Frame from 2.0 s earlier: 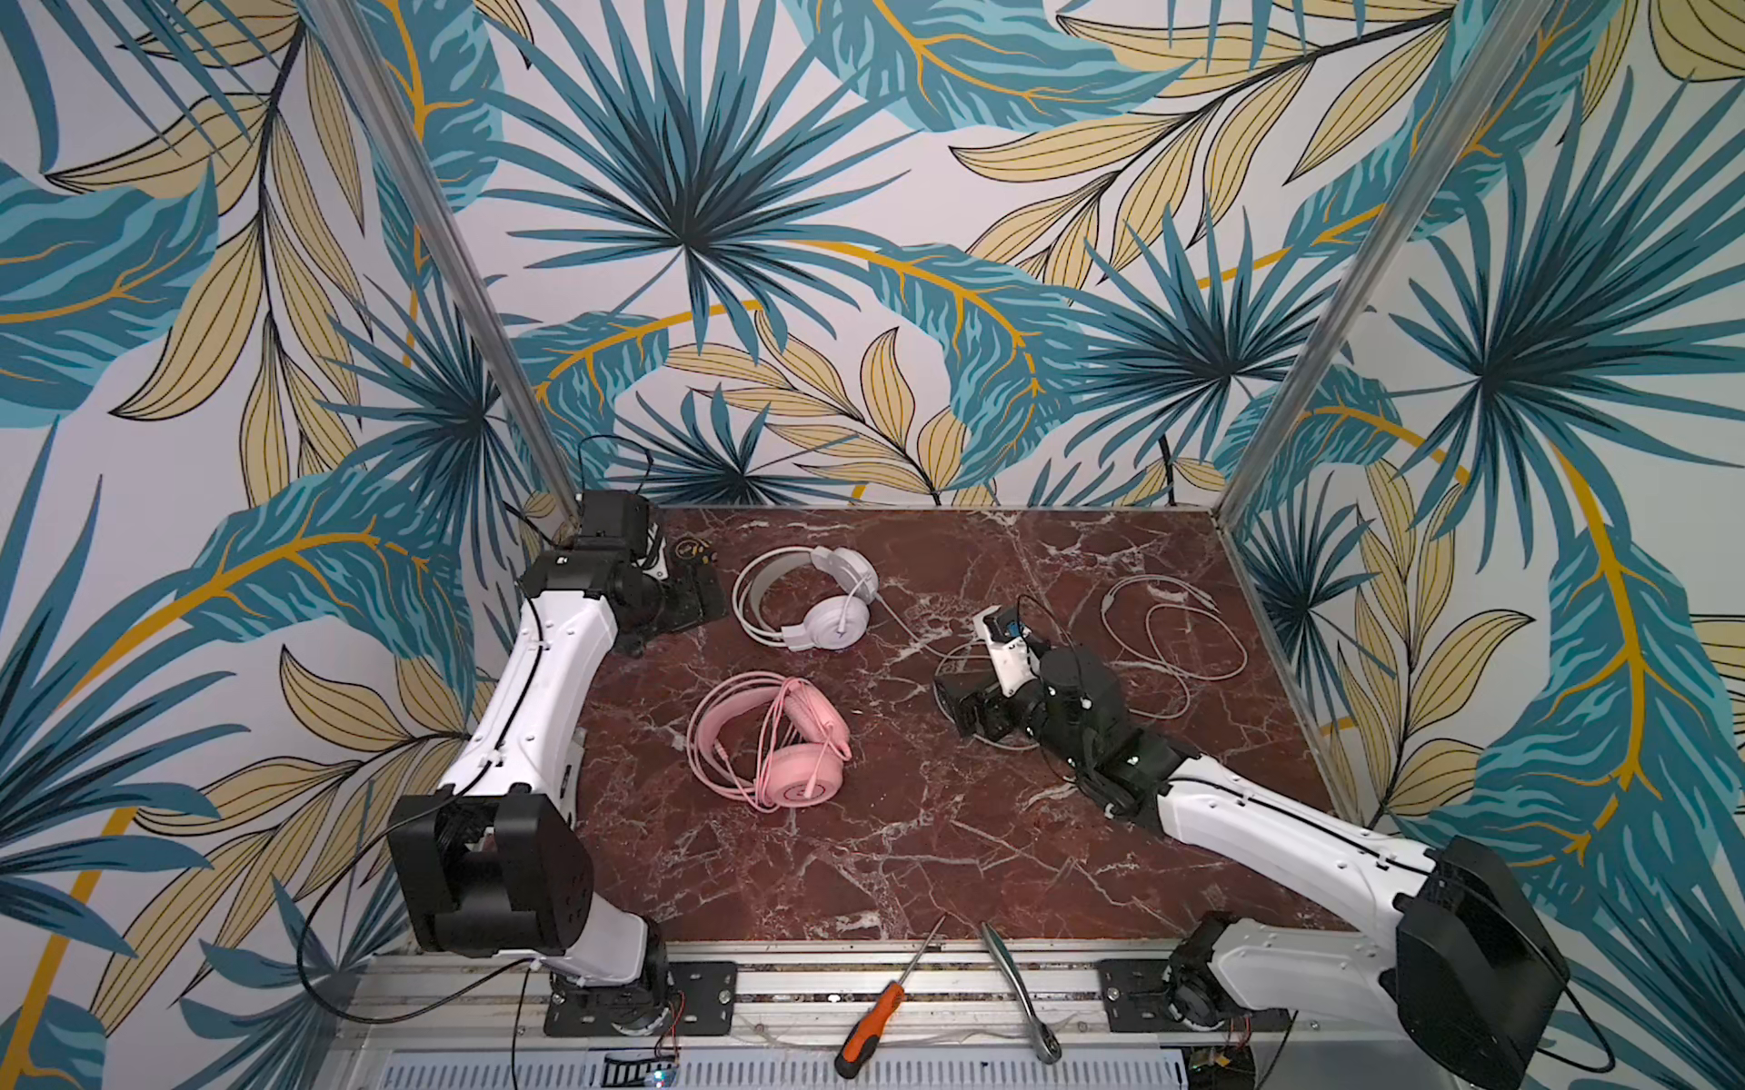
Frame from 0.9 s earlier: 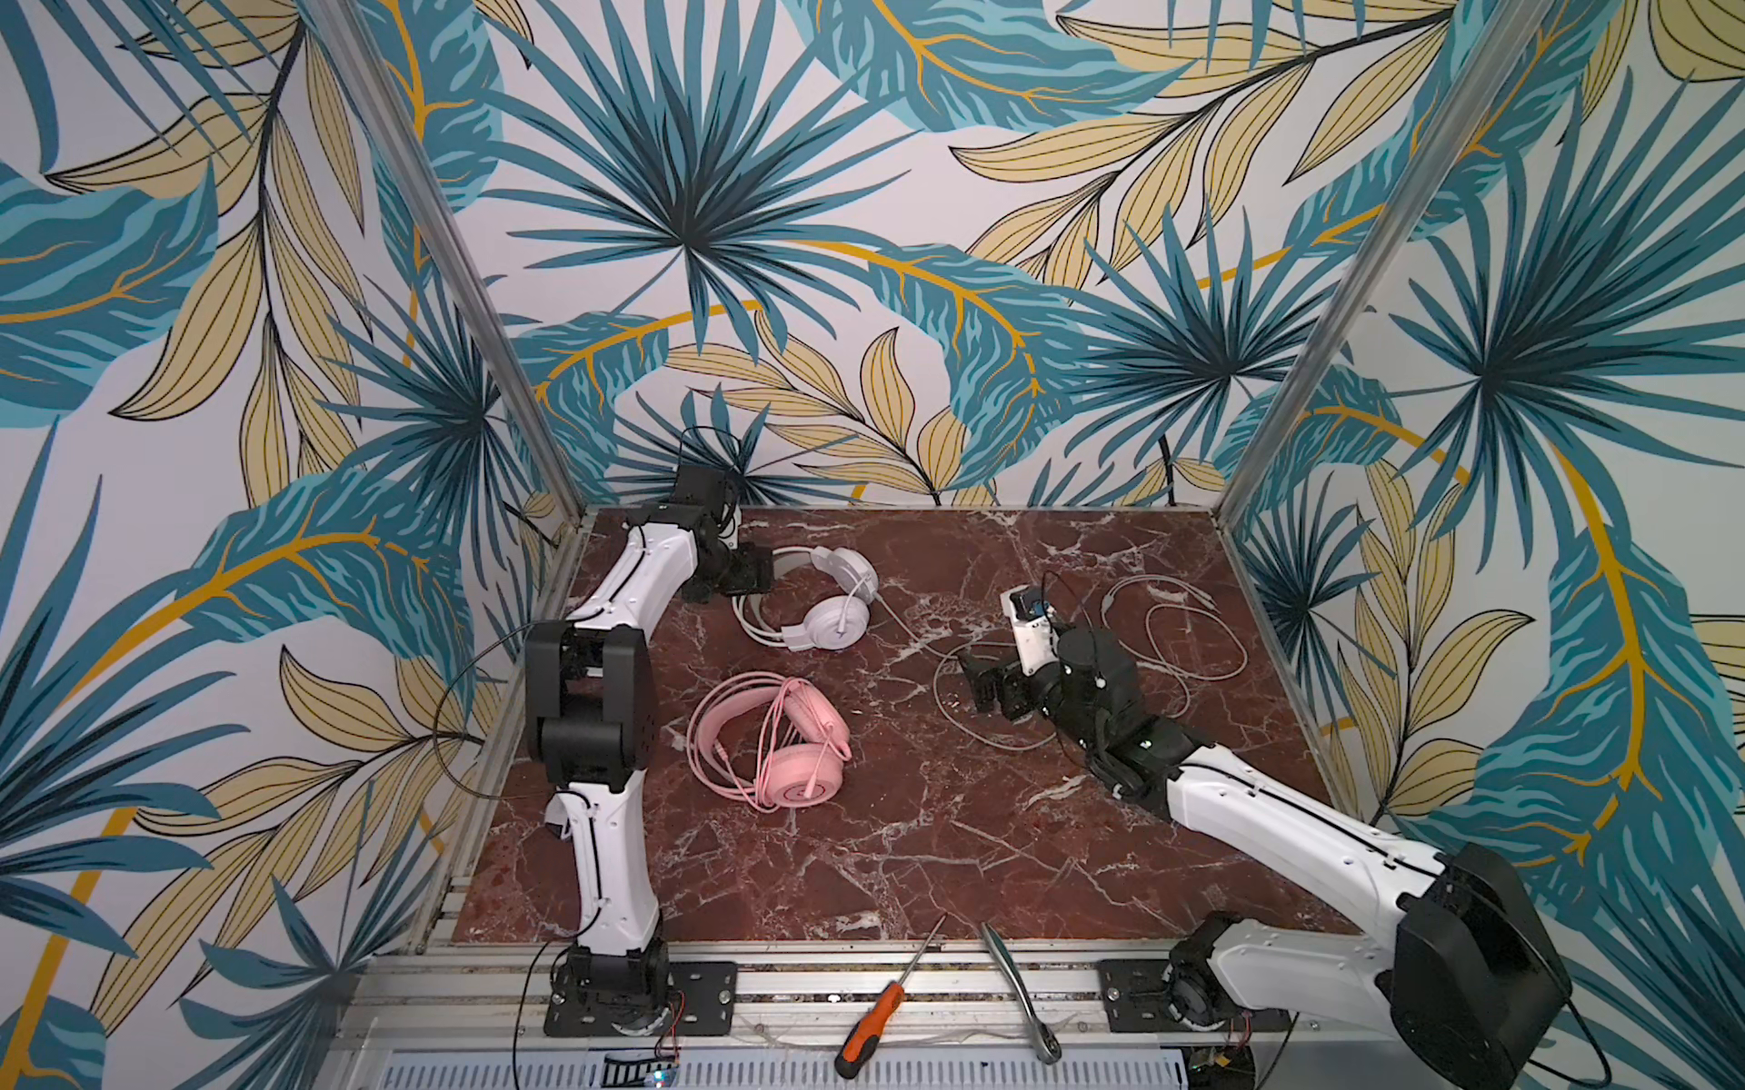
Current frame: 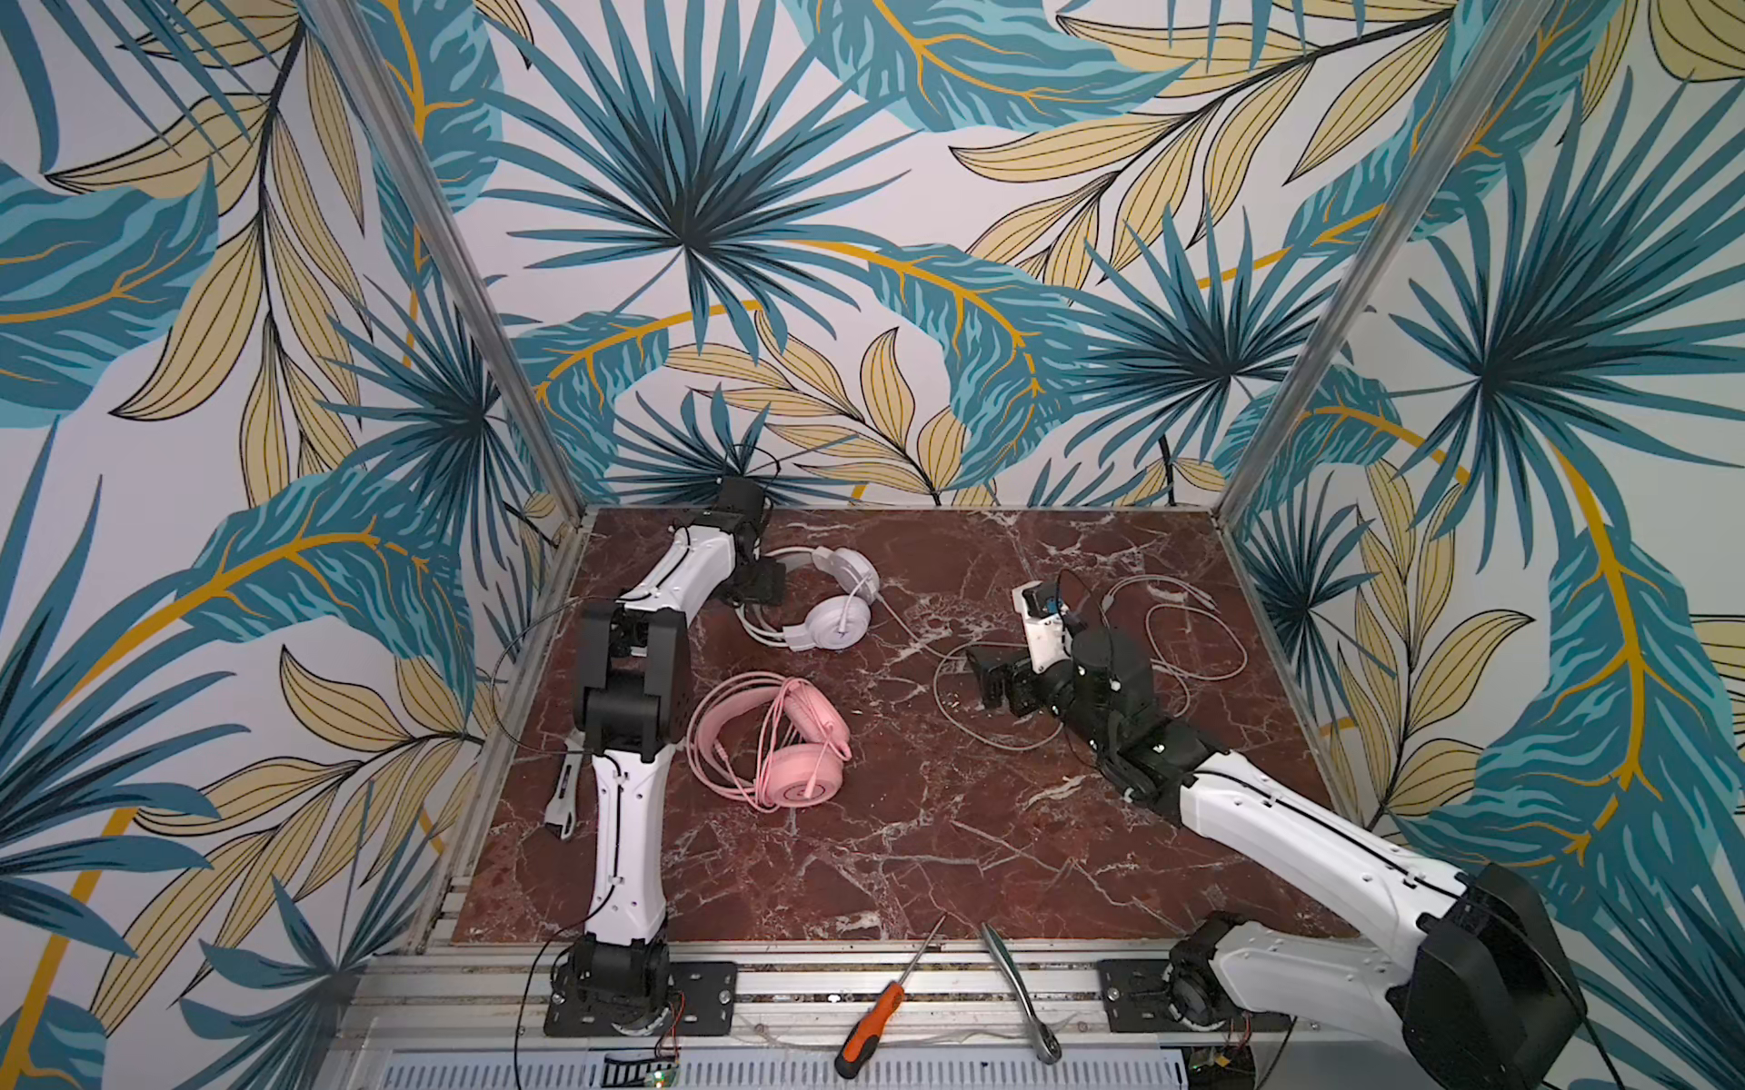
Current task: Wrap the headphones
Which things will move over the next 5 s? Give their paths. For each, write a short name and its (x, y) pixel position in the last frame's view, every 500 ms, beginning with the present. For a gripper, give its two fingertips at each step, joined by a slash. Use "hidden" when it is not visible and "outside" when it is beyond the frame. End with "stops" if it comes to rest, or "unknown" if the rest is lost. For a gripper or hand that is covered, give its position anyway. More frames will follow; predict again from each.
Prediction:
white headphones: (810, 597) (810, 597) (814, 599) (818, 602) (828, 585) (837, 567) (864, 572) stops
left gripper: (782, 575)/(782, 602) (777, 580)/(777, 605) (774, 585)/(774, 604) (772, 589)/(772, 602) (773, 572)/(773, 586) (774, 556)/(774, 570) stops
right gripper: (968, 654)/(984, 708) (968, 654)/(984, 708) (969, 655)/(986, 708) (971, 657)/(987, 708) (979, 662)/(998, 710) (987, 668)/(1009, 711) (968, 689)/(998, 728) (971, 662)/(998, 700) (971, 638)/(995, 673) (984, 651)/(1006, 687) (1001, 665)/(1014, 695)

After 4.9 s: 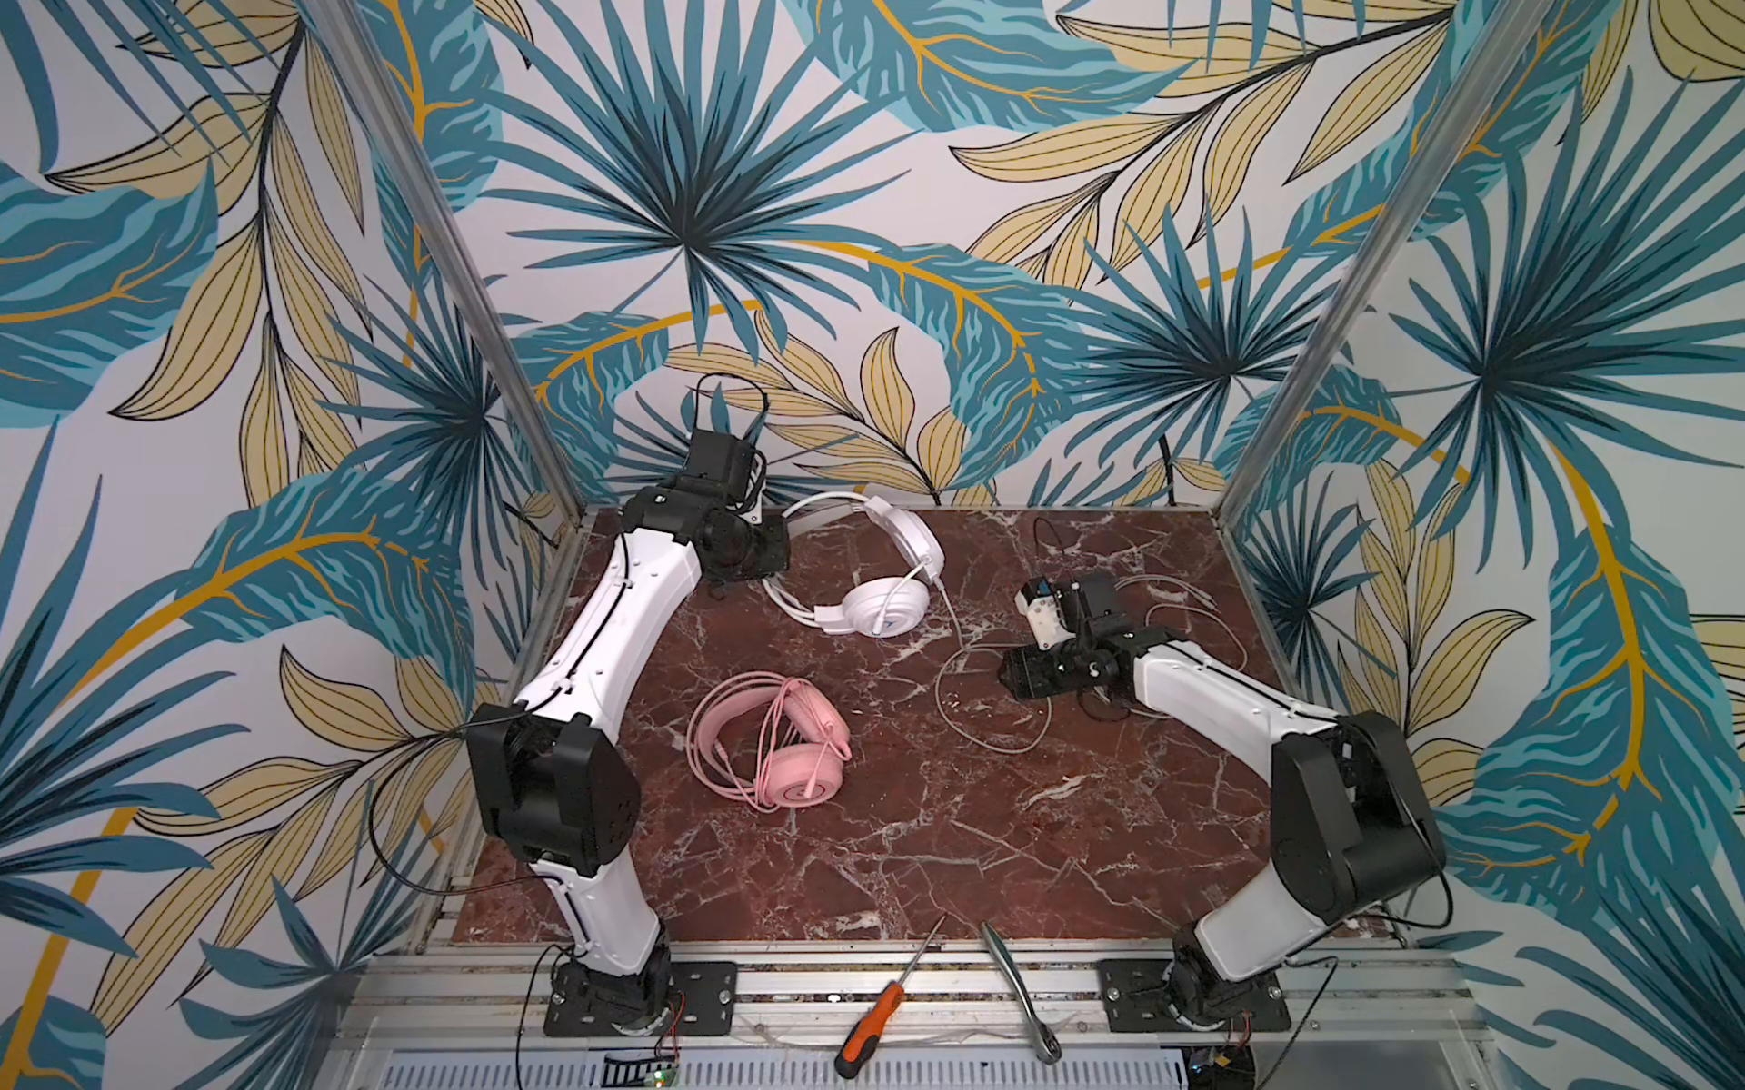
white headphones: (856, 564) (856, 564) (851, 561) (847, 559) (842, 556) (840, 563) (833, 577) (838, 585) (842, 590) (845, 604) (854, 616)
left gripper: (785, 550)/(785, 564) (785, 550)/(785, 564) (780, 550)/(780, 564) (777, 552)/(776, 565) (774, 553)/(772, 567) (772, 560)/(769, 574) (769, 572)/(767, 586) (775, 577)/(773, 591) (777, 580)/(774, 594) (779, 587)/(774, 601) (791, 595)/(785, 609)
right gripper: (998, 665)/(1012, 698) (1012, 665)/(1022, 687) (1014, 687)/(1022, 698) (1024, 683)/(1033, 695) (1033, 679)/(1044, 692) (977, 660)/(985, 672) (948, 631)/(956, 639) (932, 628)/(941, 637) (923, 619)/(931, 627) (943, 585)/(952, 596) (958, 560)/(966, 571)

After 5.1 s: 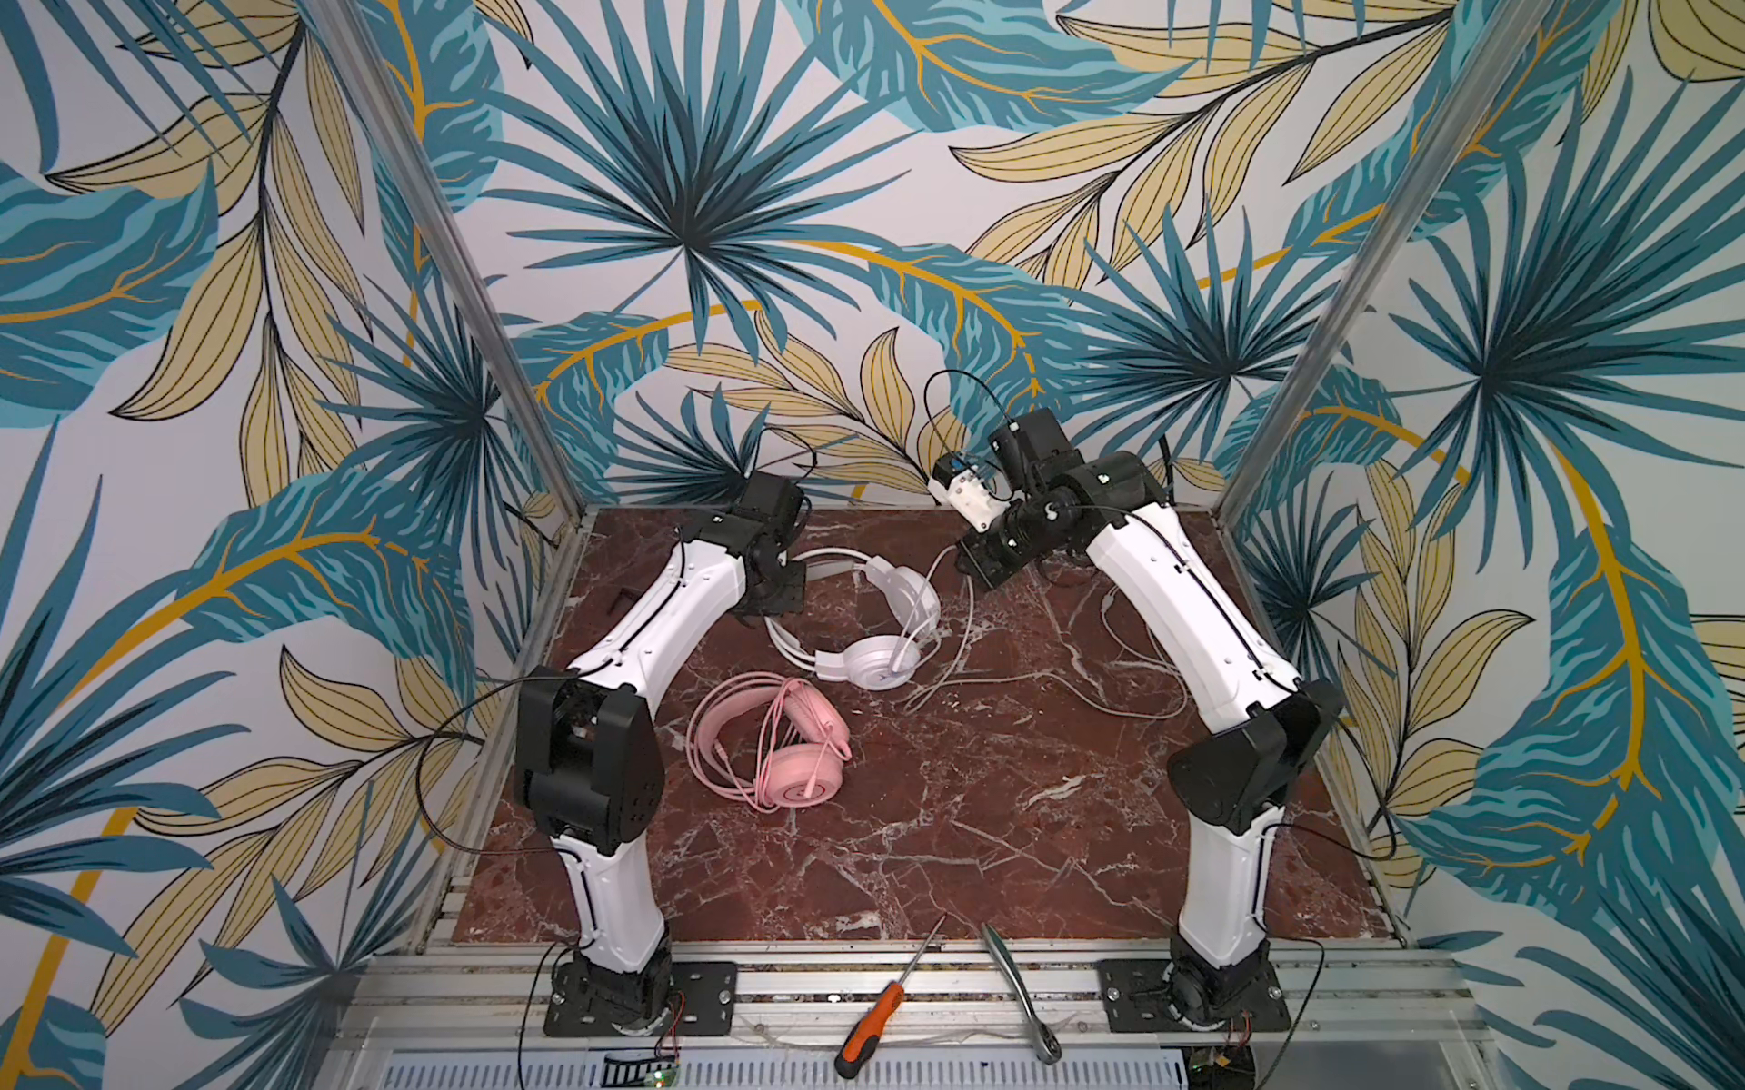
white headphones: (856, 619) (863, 616) (870, 619) (872, 628) (886, 643) (898, 652) (905, 649) (907, 639) (905, 628) (903, 617) (898, 601)
left gripper: (793, 597)/(788, 610) (800, 593)/(795, 607) (808, 593)/(802, 607) (812, 598)/(804, 612) (826, 606)/(817, 620) (838, 610)/(829, 623) (843, 603)/(835, 617) (843, 596)/(835, 609) (838, 589)/(833, 603) (833, 583)/(830, 597) (827, 572)/(825, 586)
right gripper: (960, 556)/(968, 567) (938, 576)/(946, 586) (951, 567)/(959, 578) (983, 553)/(991, 564) (970, 542)/(978, 553) (954, 550)/(962, 561) (957, 579)/(965, 588) (962, 605)/(970, 614) (966, 628)/(972, 637) (969, 650)/(975, 661) (950, 664)/(956, 674)

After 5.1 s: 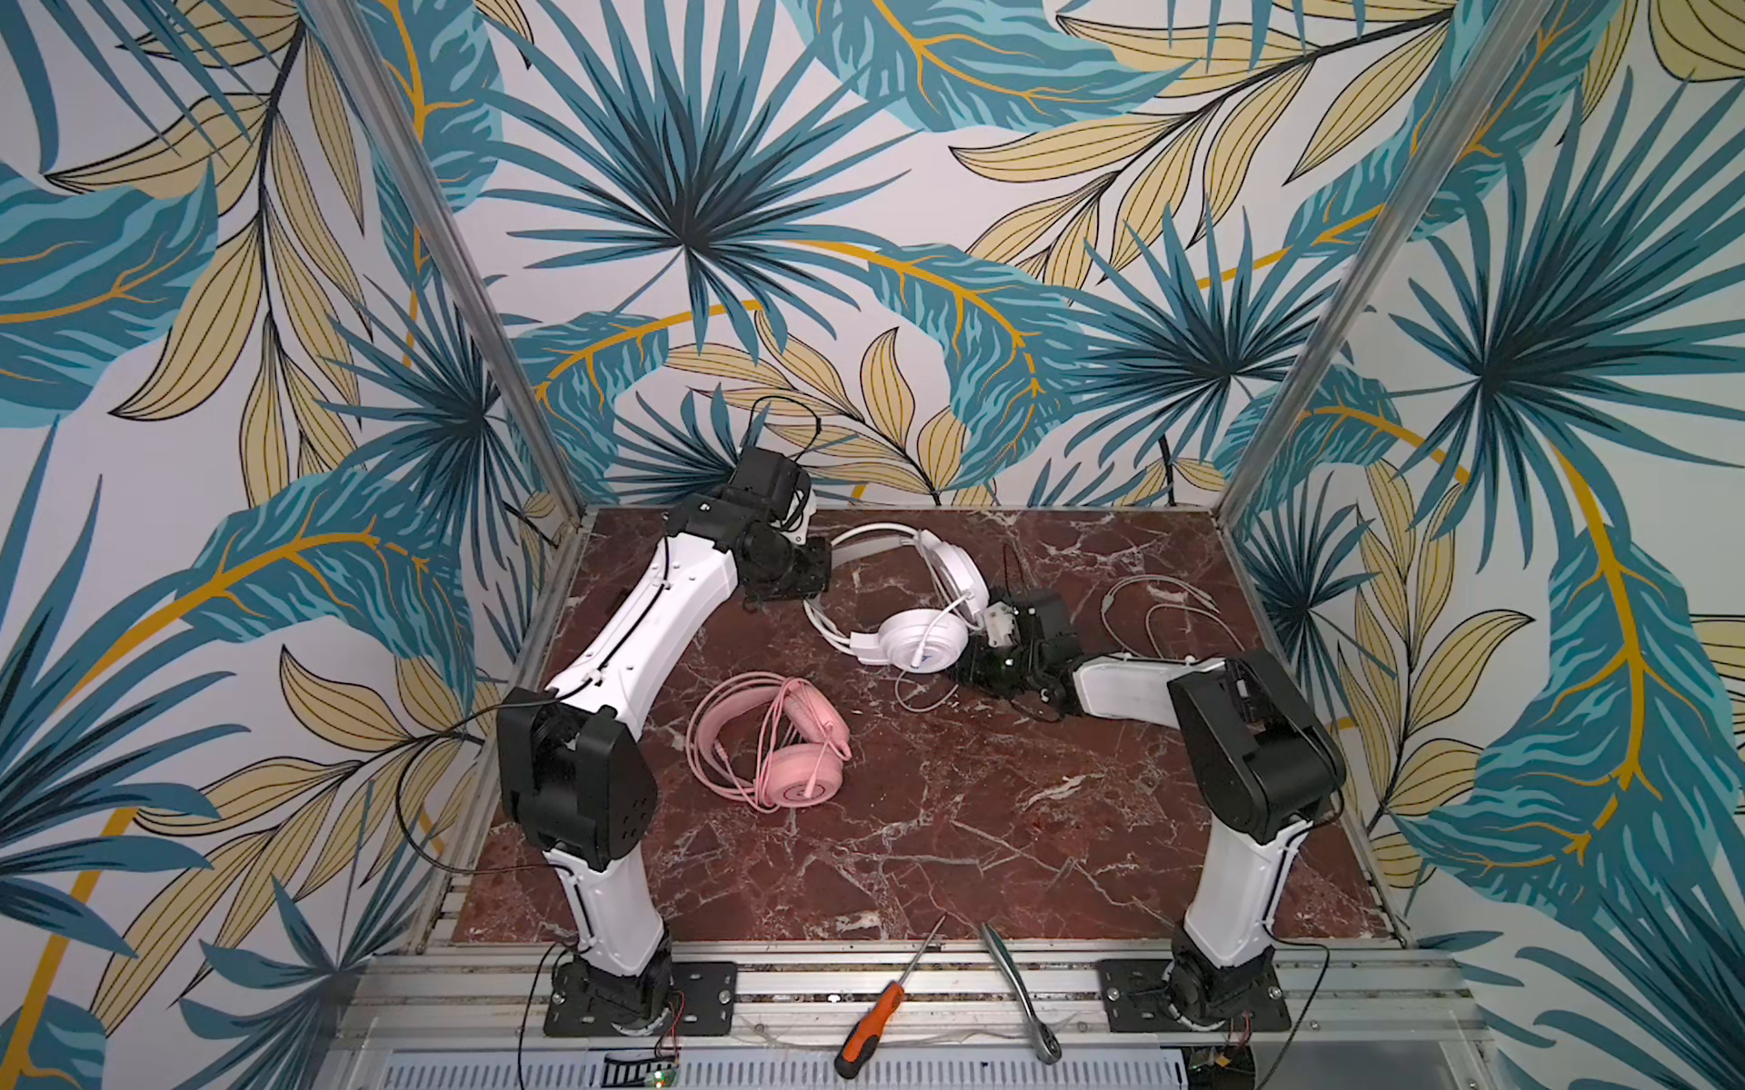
white headphones: (897, 597) (894, 580) (892, 572) (884, 561) (875, 559) (867, 565) stops
left gripper: (826, 570)/(823, 583) (821, 561)/(818, 575) (818, 559)/(815, 572) (811, 559)/(808, 572) (805, 563)/(801, 577) (801, 570)/(795, 584) stops
right gripper: (943, 665)/(949, 676) (930, 657)/(935, 668) (935, 668)/(941, 679) (944, 677)/(950, 688) (964, 687)/(971, 697) (984, 697)/(992, 705) (966, 709)/(974, 717) (944, 722)/(952, 730) (932, 720)/(940, 730) (916, 719)/(925, 730) (900, 719)/(908, 730)

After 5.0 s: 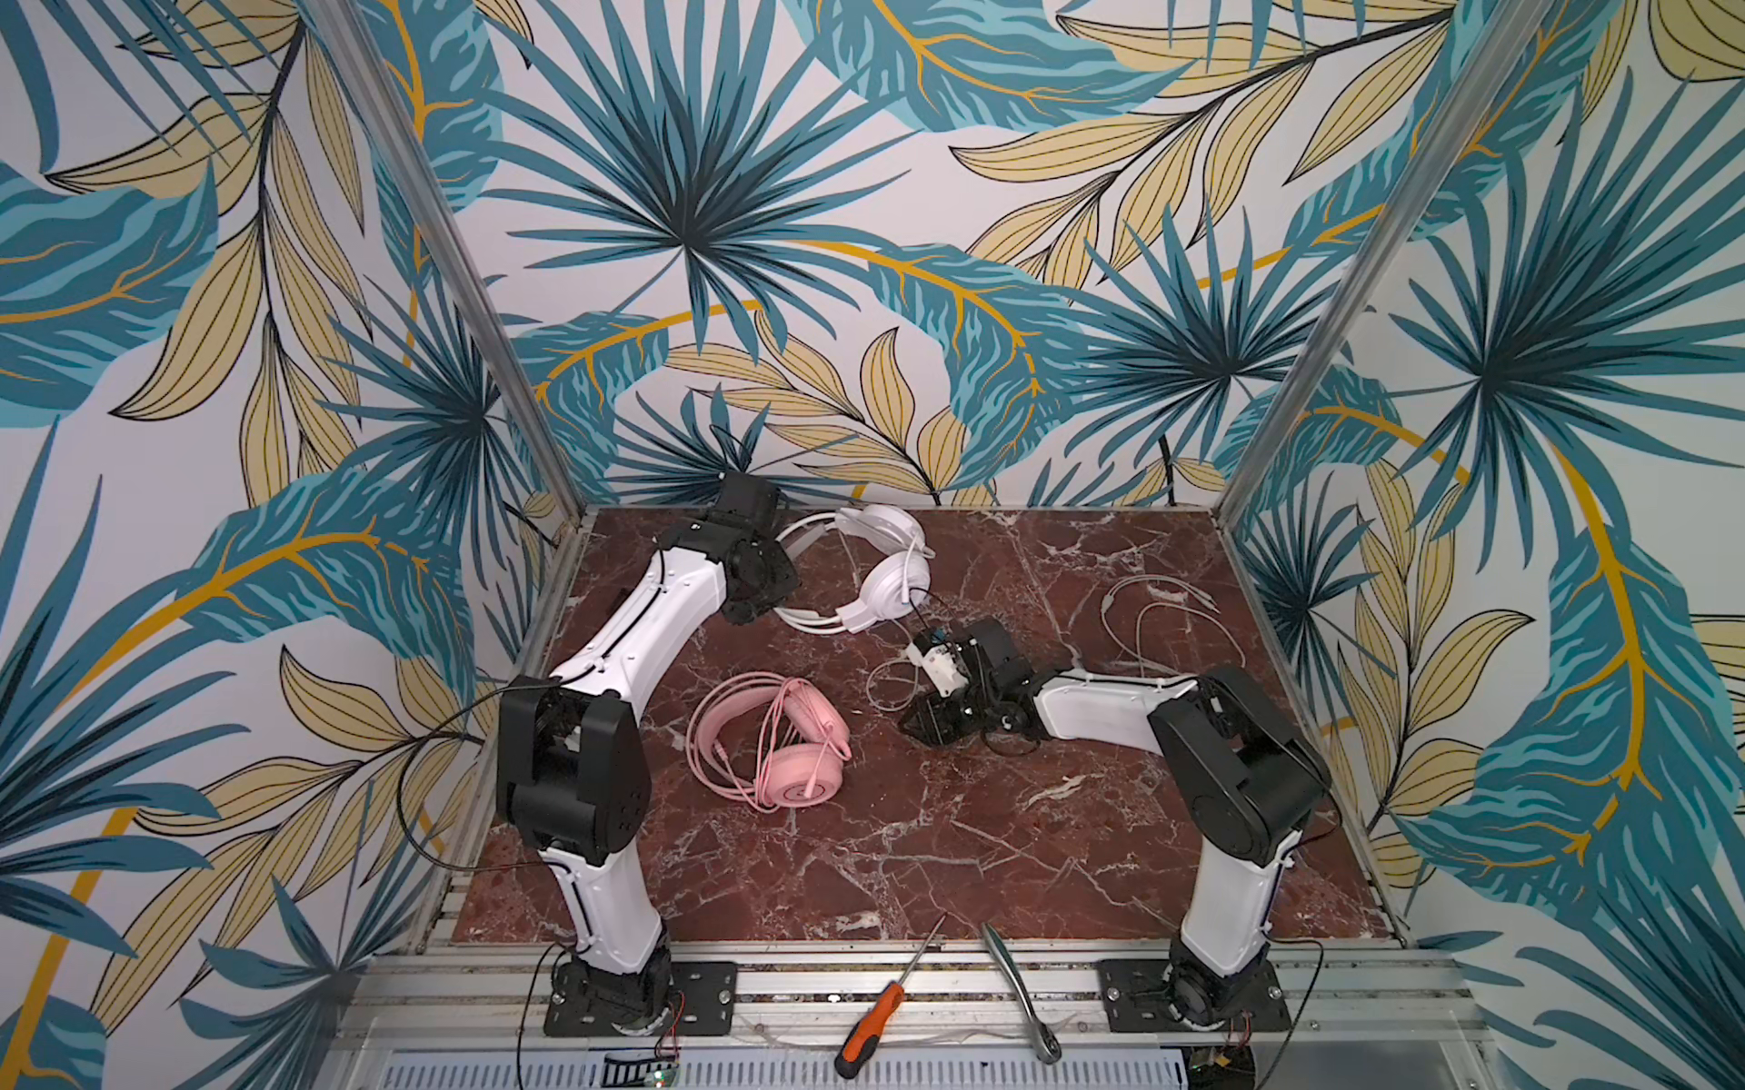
white headphones: (856, 570) (856, 570) (856, 570) (856, 570) (856, 570) (858, 570) (863, 567) (882, 557) (886, 558) (885, 543) (872, 535)
left gripper: (791, 578)/(785, 591) (791, 578)/(785, 591) (791, 578)/(785, 591) (791, 578)/(785, 591) (791, 577)/(786, 591) (792, 576)/(787, 590) (796, 571)/(791, 584) (808, 553)/(805, 567) stops
right gripper: (900, 719)/(908, 730) (900, 691)/(906, 702) (898, 667)/(903, 678) (890, 661)/(895, 672) (896, 647)/(901, 659) (904, 656)/(910, 668) (912, 655)/(917, 668) (914, 626)/(920, 637) (905, 633)/(910, 644) (895, 643)/(901, 654) (916, 657)/(922, 668)

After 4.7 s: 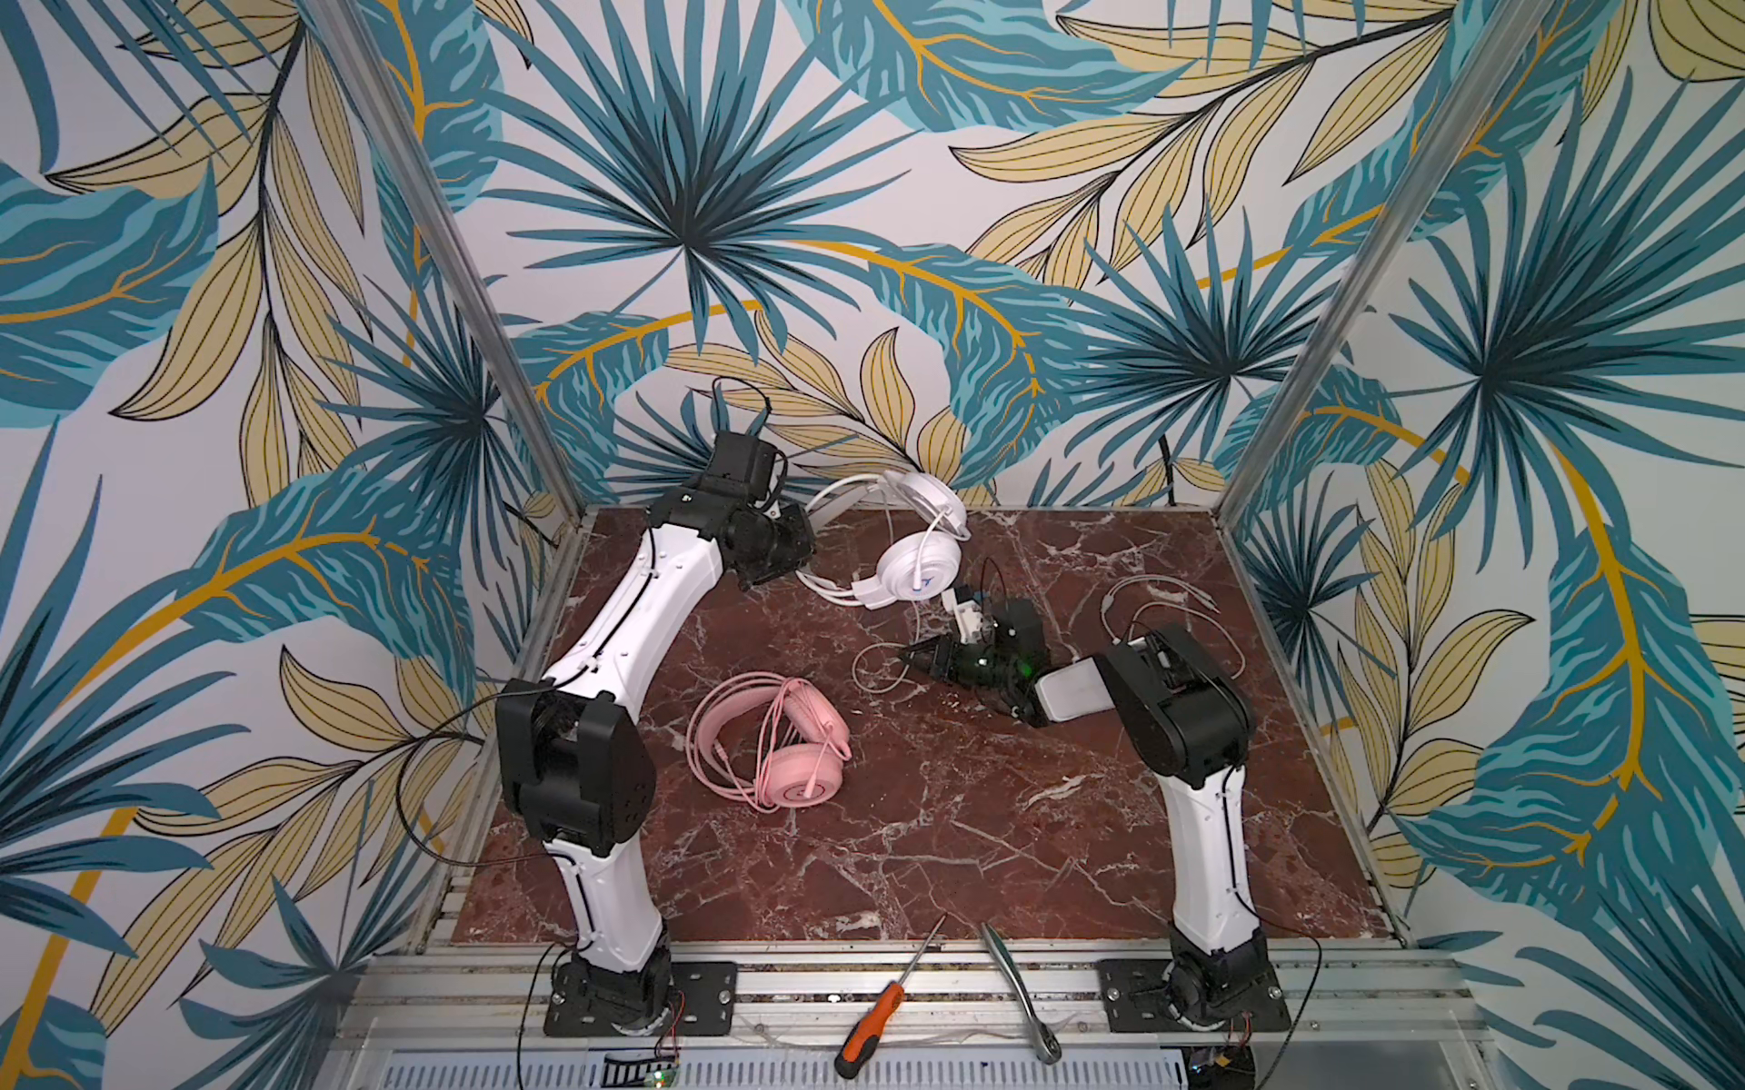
white headphones: (883, 540) (865, 533) (858, 546) (859, 566) (862, 590) (870, 608) (885, 621) (895, 633) (901, 648) (907, 662) (908, 665)
left gripper: (810, 542)/(807, 556) (796, 547)/(791, 560) (793, 559)/(788, 572) (797, 576)/(790, 589) (802, 593)/(792, 603) (817, 599)/(807, 608) (838, 603)/(827, 611) (849, 608)/(838, 616) (855, 614)/(844, 623) stops
right gripper: (897, 651)/(903, 662) (929, 660)/(934, 671) (941, 684)/(948, 695) (937, 695)/(947, 704) (928, 692)/(938, 700) (928, 693)/(938, 699) (940, 697)/(950, 700) (948, 694)/(959, 697) (955, 690)/(966, 693) (959, 668)/(970, 673) (960, 649)/(971, 655)

